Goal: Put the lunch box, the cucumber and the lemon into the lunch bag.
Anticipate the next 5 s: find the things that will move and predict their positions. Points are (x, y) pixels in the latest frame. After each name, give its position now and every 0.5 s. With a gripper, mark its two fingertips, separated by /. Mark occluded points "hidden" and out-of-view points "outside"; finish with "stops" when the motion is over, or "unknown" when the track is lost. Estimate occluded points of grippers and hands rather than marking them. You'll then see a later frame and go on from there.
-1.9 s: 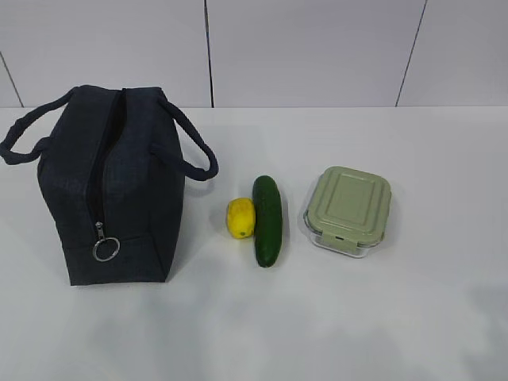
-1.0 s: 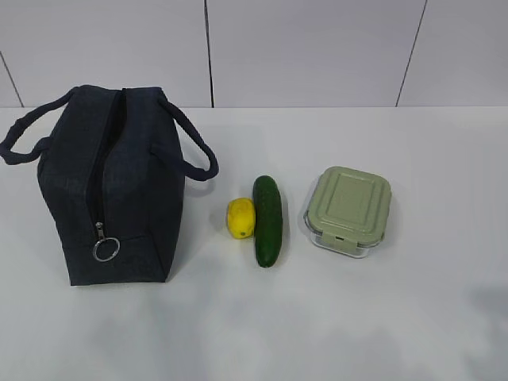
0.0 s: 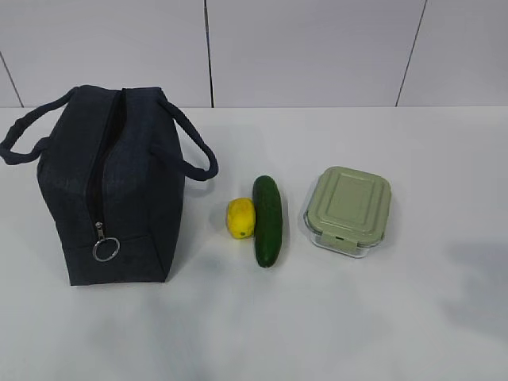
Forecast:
robot's right gripper: outside outside outside (505, 184)/outside (432, 182)/(461, 193) (403, 175)/(423, 194) (417, 169)/(428, 190) (415, 178)/(426, 197) (415, 172)/(434, 200) (404, 184)/(420, 214) (386, 193)/(401, 223)

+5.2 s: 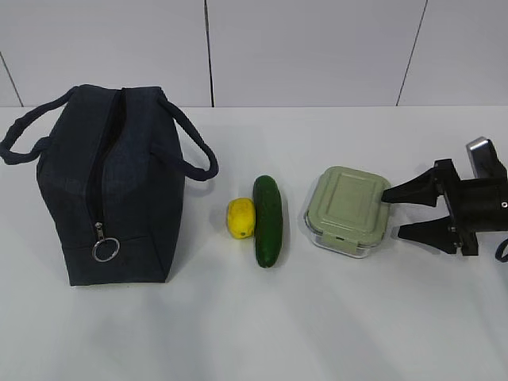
green-lidded lunch box: (348, 211) (348, 211) (346, 211) (341, 210) (336, 208) (334, 207) (332, 206) (331, 206) (328, 206) (324, 204) (322, 204)
robot's right gripper: (383, 200)/(397, 230) (364, 195)/(380, 222) (359, 198)/(372, 227) (348, 199)/(362, 228) (350, 197)/(363, 226) (352, 200)/(362, 221) (350, 198)/(359, 220) (350, 197)/(358, 219) (345, 198)/(355, 219) (338, 199)/(349, 221) (338, 199)/(349, 221)

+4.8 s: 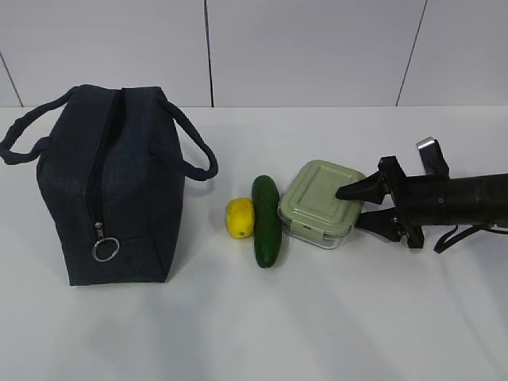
green-lidded lunch box: (322, 204) (321, 204) (320, 205) (318, 207) (318, 208) (316, 211) (313, 215) (312, 214) (313, 206) stops
robot's right gripper: (338, 199)/(349, 221) (337, 199)/(348, 221) (336, 201)/(346, 220) (335, 202)/(345, 221) (335, 202)/(344, 221) (333, 204)/(342, 223) (330, 206)/(338, 225) (330, 207)/(338, 226) (331, 198)/(339, 217) stops

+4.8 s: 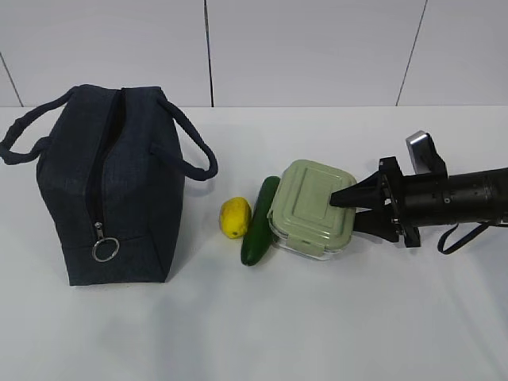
green-lidded lunch box: (313, 209) (314, 194) (311, 179) (291, 155) (253, 108) (220, 82) (195, 88) (176, 90) (162, 101) (156, 126) (150, 150)
robot's left gripper: outside outside outside outside outside (3, 124)/(30, 115) (32, 122)/(57, 114) (56, 139)/(71, 134) (77, 106)/(77, 106) (88, 91)/(88, 91) (115, 100)/(115, 100)
robot's right gripper: (331, 201)/(339, 219) (332, 192)/(341, 210) (329, 172)/(338, 191) (313, 147)/(321, 168) (278, 91)/(286, 115) (247, 71)/(256, 97) (224, 72)/(236, 97) (201, 68)/(215, 93) (193, 82)/(207, 106) (195, 126)/(209, 147) (159, 134)/(174, 155)

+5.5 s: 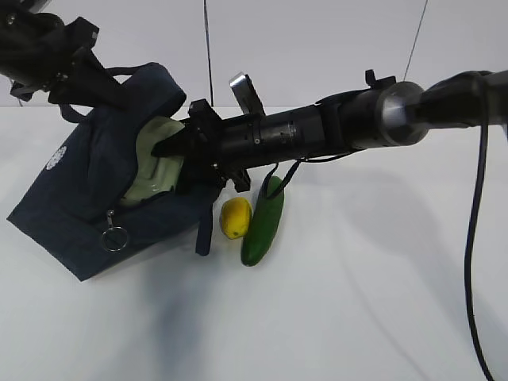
dark blue lunch bag: (114, 176) (108, 179) (105, 179) stops
green-lidded lunch box: (145, 163) (134, 171) (135, 178) (133, 179) (132, 179) (131, 181) (123, 183) stops
robot's left gripper: (128, 105)/(128, 105) (132, 112)/(132, 112) (137, 122)/(137, 122) (144, 132)/(144, 131) (144, 131)/(144, 131) (140, 133)/(140, 133) (120, 127)/(120, 127) (113, 125)/(113, 125) (114, 126)/(114, 126) (113, 127)/(113, 127) (112, 130)/(112, 130)
robot's right gripper: (158, 148)/(172, 168) (141, 160)/(156, 178) (144, 173)/(158, 190) (143, 172)/(157, 191) (142, 170)/(156, 189) (138, 175)/(152, 193) (143, 179)/(161, 192) (175, 161)/(199, 167) (232, 163)/(258, 166) (249, 166)/(276, 169) (255, 182)/(287, 185)

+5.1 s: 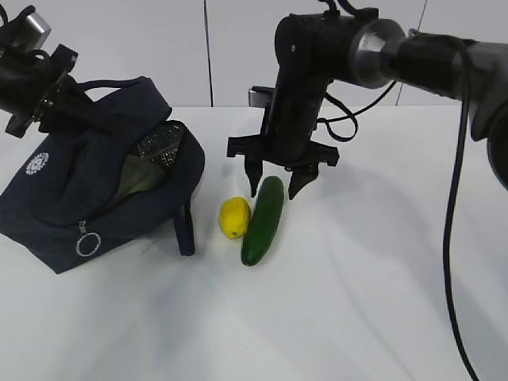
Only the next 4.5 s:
green cucumber: (263, 221) (262, 220) (252, 213) (242, 205) (232, 197) (205, 184) (178, 170) (163, 162) (157, 156) (153, 159)
yellow lemon: (235, 217) (235, 217) (227, 216) (220, 215) (213, 214) stops
robot's left gripper: (111, 131)/(111, 131) (110, 133)/(110, 133) (110, 133)/(110, 133) (108, 136)/(108, 136) (107, 137)/(107, 137) (107, 131)/(107, 131) (121, 122)/(121, 122) (124, 116)/(124, 116) (125, 114)/(125, 114) (120, 112)/(120, 112)
robot's right gripper: (255, 192)/(286, 194) (255, 203)/(286, 205) (254, 216)/(283, 218) (256, 206)/(276, 208) (221, 185)/(242, 189) (168, 141)/(189, 153) (160, 156)/(180, 167) (153, 125)/(172, 137) (149, 135)/(168, 148) (142, 144)/(169, 164)

